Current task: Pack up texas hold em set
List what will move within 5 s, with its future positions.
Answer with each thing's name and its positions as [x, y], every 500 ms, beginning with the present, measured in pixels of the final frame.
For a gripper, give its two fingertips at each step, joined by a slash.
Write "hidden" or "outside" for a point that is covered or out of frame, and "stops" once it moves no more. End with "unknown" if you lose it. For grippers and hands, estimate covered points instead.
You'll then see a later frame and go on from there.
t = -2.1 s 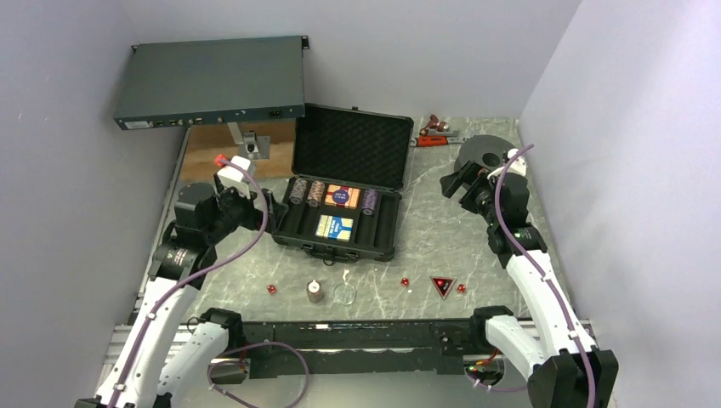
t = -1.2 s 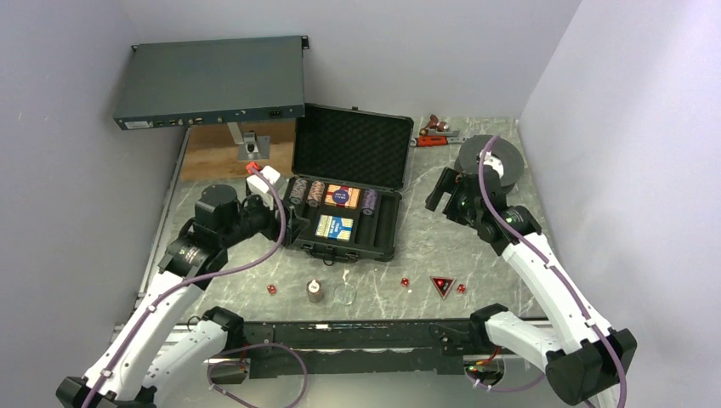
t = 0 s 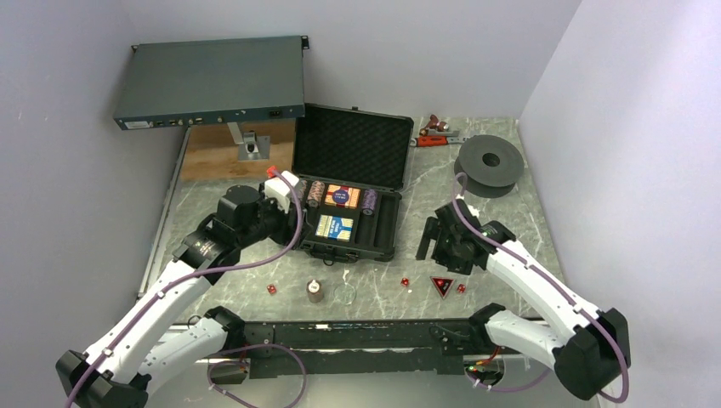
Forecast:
red die: [404, 282] [404, 282] [404, 282] [405, 282] [407, 281] [406, 280] [406, 279] [404, 272] [403, 266] hidden hidden
robot's left gripper: [289, 212]/[311, 227] [284, 209]/[306, 223] [282, 210]/[304, 223] [282, 210]/[304, 224] [282, 210]/[304, 223] [282, 210]/[304, 223] [281, 210]/[303, 223] [279, 209]/[301, 222] [278, 209]/[300, 221] [277, 209]/[299, 221] [265, 204]/[289, 215]
robot's right gripper: [419, 256]/[449, 267] [405, 265]/[430, 273] [402, 277]/[419, 282] [401, 278]/[417, 282] [401, 277]/[413, 279] [403, 278]/[410, 279] [404, 276]/[409, 277] [402, 269]/[408, 270] [402, 261]/[408, 262] [403, 240]/[409, 240] [386, 211]/[392, 211]

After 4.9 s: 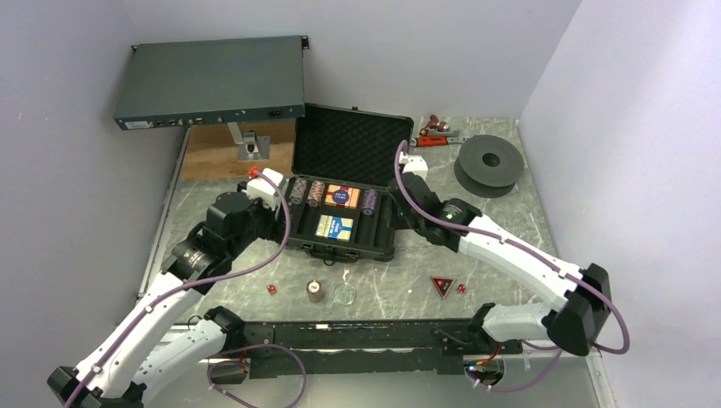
robot's left gripper: [266, 204]/[290, 215] [260, 202]/[285, 213] [257, 201]/[283, 211] [255, 200]/[281, 211] [255, 200]/[281, 211] [255, 200]/[280, 210] [255, 200]/[280, 210] [253, 200]/[278, 209] [251, 200]/[277, 209] [273, 228]/[299, 241] [293, 269]/[313, 281]
robot's right gripper: [388, 213]/[394, 213] [385, 199]/[391, 199] [389, 198]/[394, 198] [387, 199]/[392, 199] [381, 197]/[397, 198] [378, 186]/[399, 187] [399, 188]/[422, 189] [408, 223]/[440, 223] [396, 242]/[427, 239] [391, 258]/[421, 254] [389, 256]/[419, 251]

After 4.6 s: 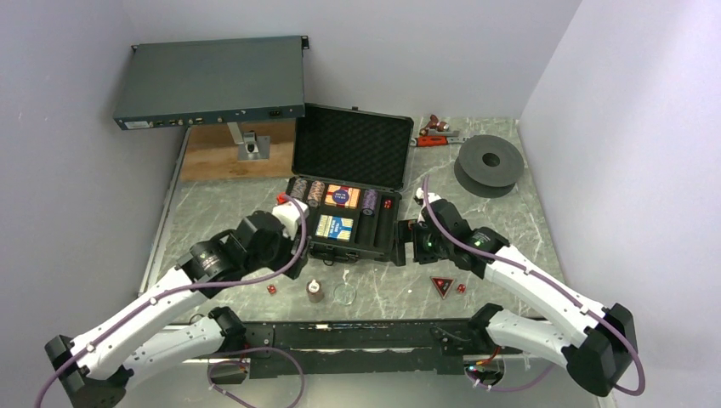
brown poker chip stack: [315, 292] hidden hidden hidden hidden hidden [332, 282] [339, 277] [345, 273] stops
robot's left gripper: [282, 246]/[306, 259] [297, 275]/[316, 287] [301, 278]/[323, 289] [304, 283]/[320, 292] [307, 287]/[319, 292] [307, 283]/[319, 290] [317, 277]/[330, 283] [324, 271]/[336, 276] [333, 269]/[345, 274] stops
robot's right gripper: [390, 257]/[420, 252] [390, 255]/[420, 250] [391, 255]/[421, 251] [391, 256]/[421, 251] [392, 256]/[422, 251] [388, 257]/[417, 251] [360, 271]/[380, 250] [360, 294]/[366, 258] [352, 291]/[356, 256] [343, 281]/[346, 262] [336, 285]/[339, 260]

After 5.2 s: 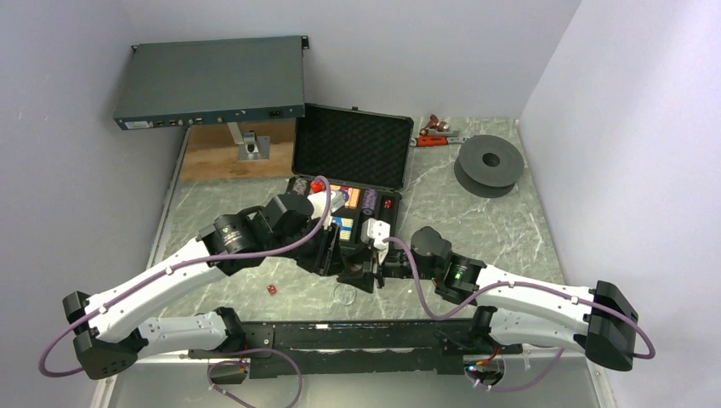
brown poker chip stack: [350, 267] [347, 262] [336, 250] [319, 226] hidden hidden hidden hidden hidden [306, 222] hidden
robot's left gripper: [335, 264]/[345, 269] [327, 252]/[354, 266] [266, 212]/[302, 227] [241, 207]/[278, 218] [218, 206]/[258, 210] [212, 207]/[253, 209] stops
robot's right gripper: [337, 279]/[339, 262] [338, 279]/[341, 263] [334, 270]/[341, 258] [315, 230]/[328, 224] [304, 218]/[319, 219] [299, 218]/[314, 220] [300, 217]/[314, 220] [304, 217]/[318, 220] [293, 206]/[320, 214] [288, 205]/[311, 208] [288, 230]/[289, 230]

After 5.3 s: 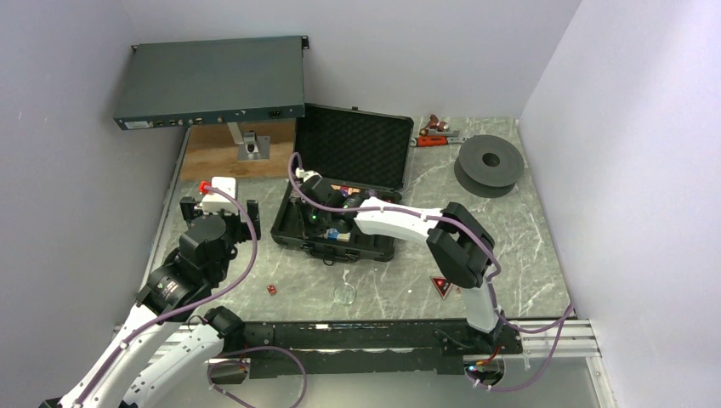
robot's left gripper: [211, 206]/[252, 208] [210, 206]/[251, 208] [209, 207]/[250, 208] [210, 207]/[251, 208] [226, 215]/[265, 216] [240, 257]/[274, 250] [252, 281]/[277, 271] [258, 288]/[275, 281] [263, 289]/[275, 283] [265, 289]/[275, 285] [269, 286]/[274, 284]
robot's right gripper: [299, 233]/[299, 233] [303, 221]/[304, 221] [307, 221]/[308, 220] [308, 193]/[336, 183] [363, 199]/[397, 193] [378, 200]/[413, 194] stops

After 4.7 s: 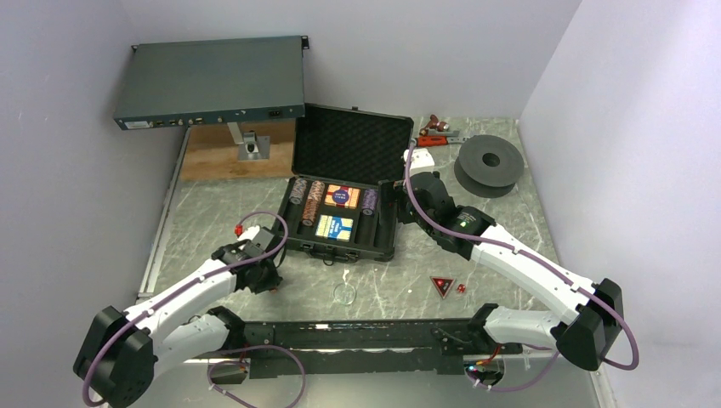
robot's left gripper: [269, 287]/[274, 284] [269, 285]/[274, 283] [276, 272]/[281, 271] [288, 267]/[293, 266] [315, 270]/[320, 270] [343, 259]/[347, 260] [370, 239]/[375, 240] [383, 222]/[388, 223] [386, 213]/[391, 214] [380, 211]/[394, 213] [375, 208]/[396, 213]
robot's right gripper: [380, 204]/[414, 198] [379, 205]/[413, 198] [379, 206]/[413, 199] [381, 207]/[415, 200] [381, 206]/[415, 199] [392, 201]/[426, 196] [408, 198]/[443, 196] [434, 191]/[471, 198] stops

